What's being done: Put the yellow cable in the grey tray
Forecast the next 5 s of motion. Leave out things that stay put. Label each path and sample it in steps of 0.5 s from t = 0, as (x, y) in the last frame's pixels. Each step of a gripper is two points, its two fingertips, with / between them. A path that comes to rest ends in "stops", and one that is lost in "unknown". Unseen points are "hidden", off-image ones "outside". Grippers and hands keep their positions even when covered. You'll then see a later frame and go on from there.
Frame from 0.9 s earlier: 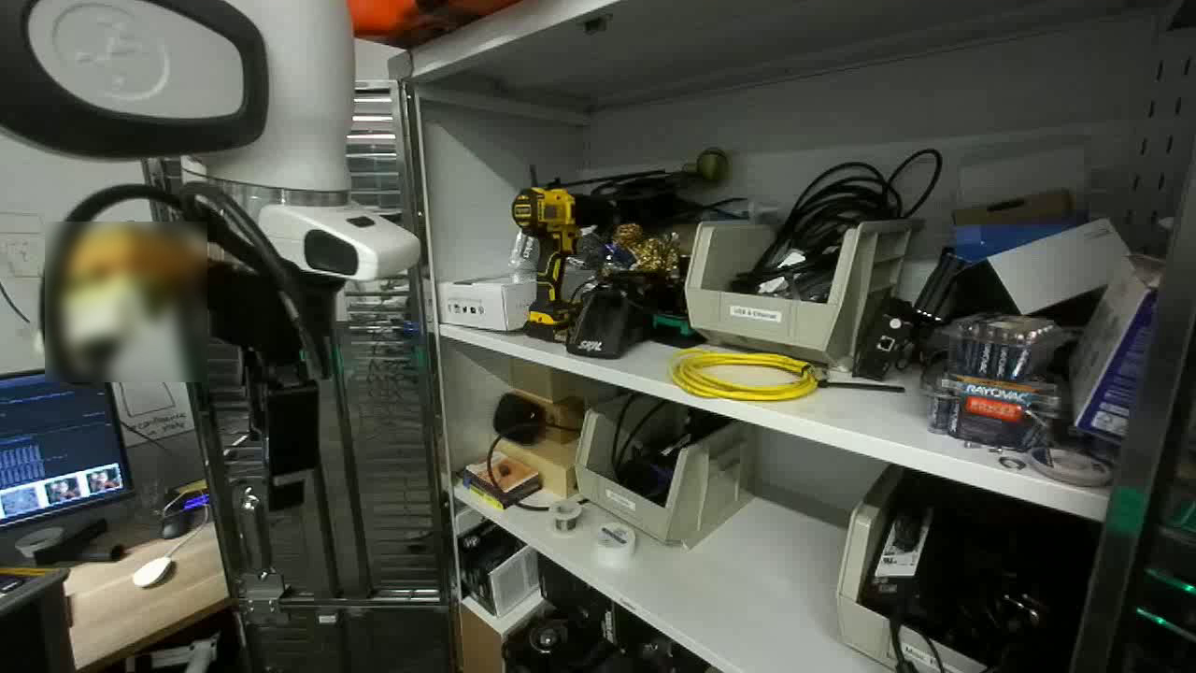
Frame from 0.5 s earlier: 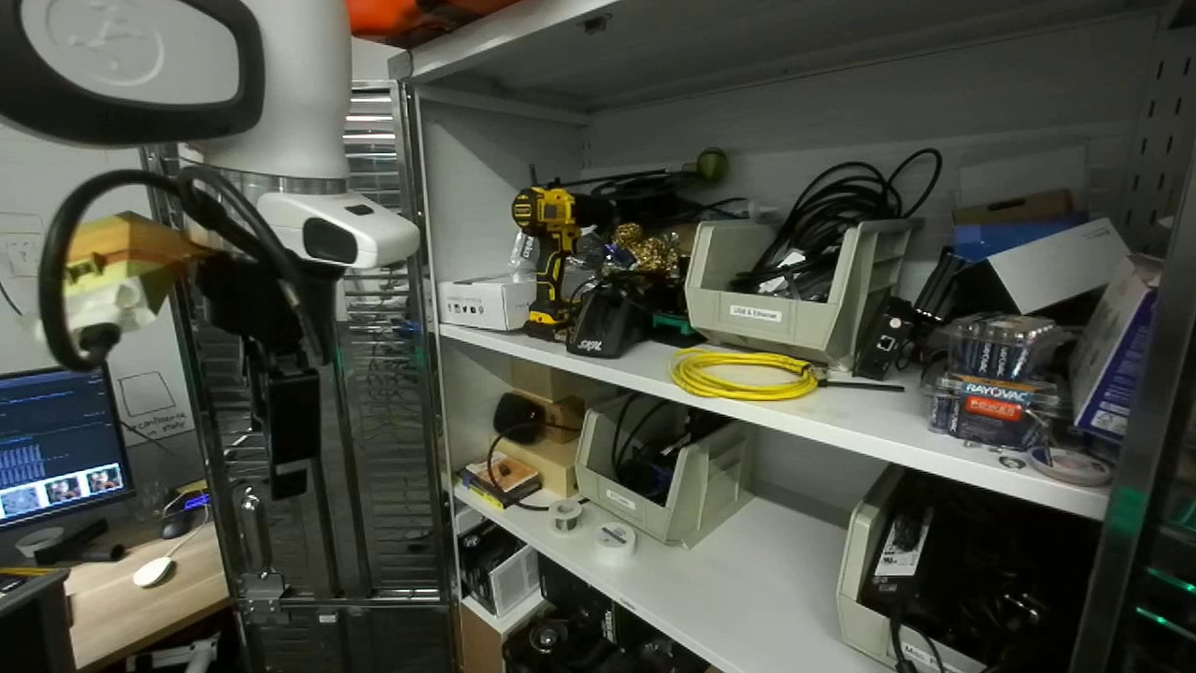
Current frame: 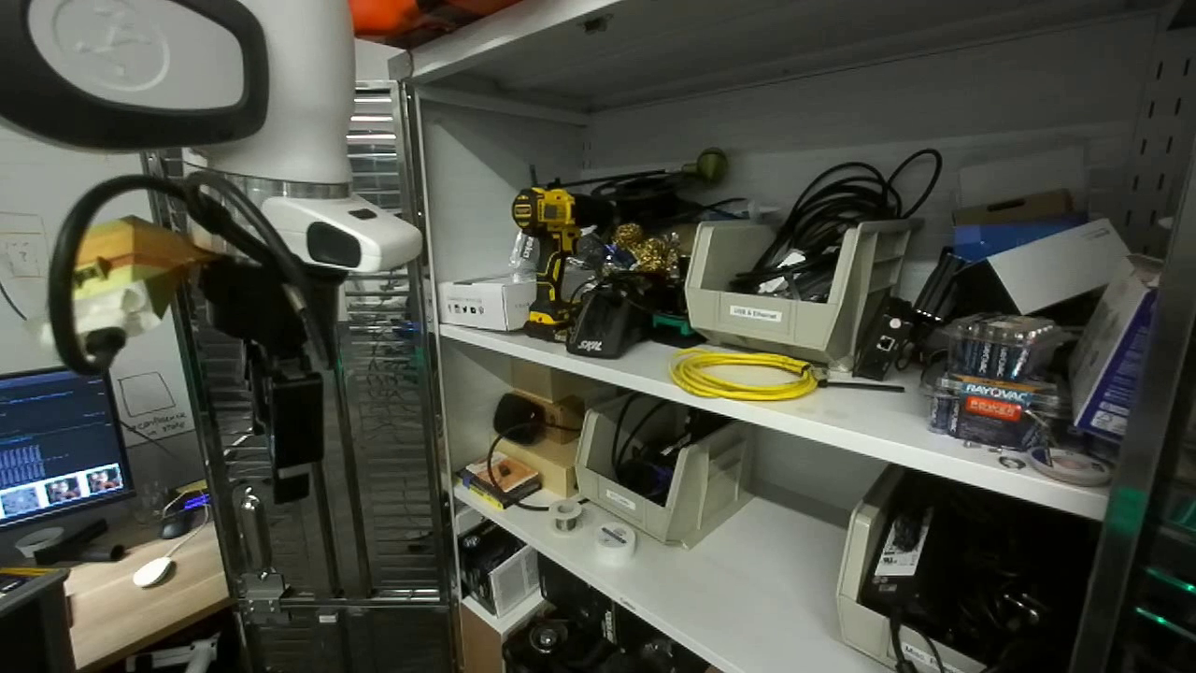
coiled yellow cable: (744, 374) (744, 374) (744, 374) (744, 374) (744, 374) (742, 374) (739, 377) (752, 390) (742, 379) (739, 304) (738, 219)
gripper: (297, 496)/(274, 436) (399, 489)/(335, 445) (519, 458)/(428, 444) (619, 374)/(533, 391) (703, 355)/(626, 377) (722, 369)/(649, 388) (699, 383)/(662, 391) (691, 395)/(679, 397) (685, 376)/(672, 379) (643, 277)/(634, 281) (664, 210)/(657, 216)

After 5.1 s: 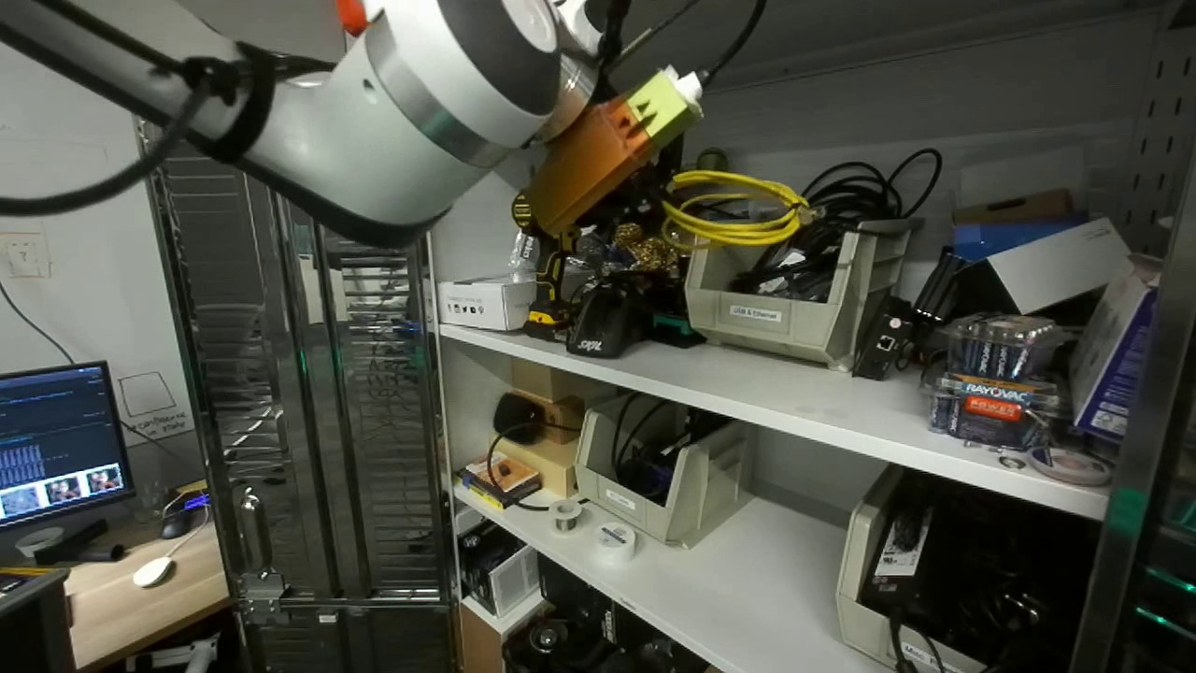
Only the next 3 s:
coiled yellow cable: (738, 207) (831, 132) (817, 193) (796, 246) (793, 251) stops
gripper: (674, 204)/(667, 210) (779, 113)/(772, 121) (754, 220)/(748, 226) (753, 264)/(741, 274) (763, 226)/(721, 257) (718, 257)/(659, 281) (648, 341)/(586, 344)

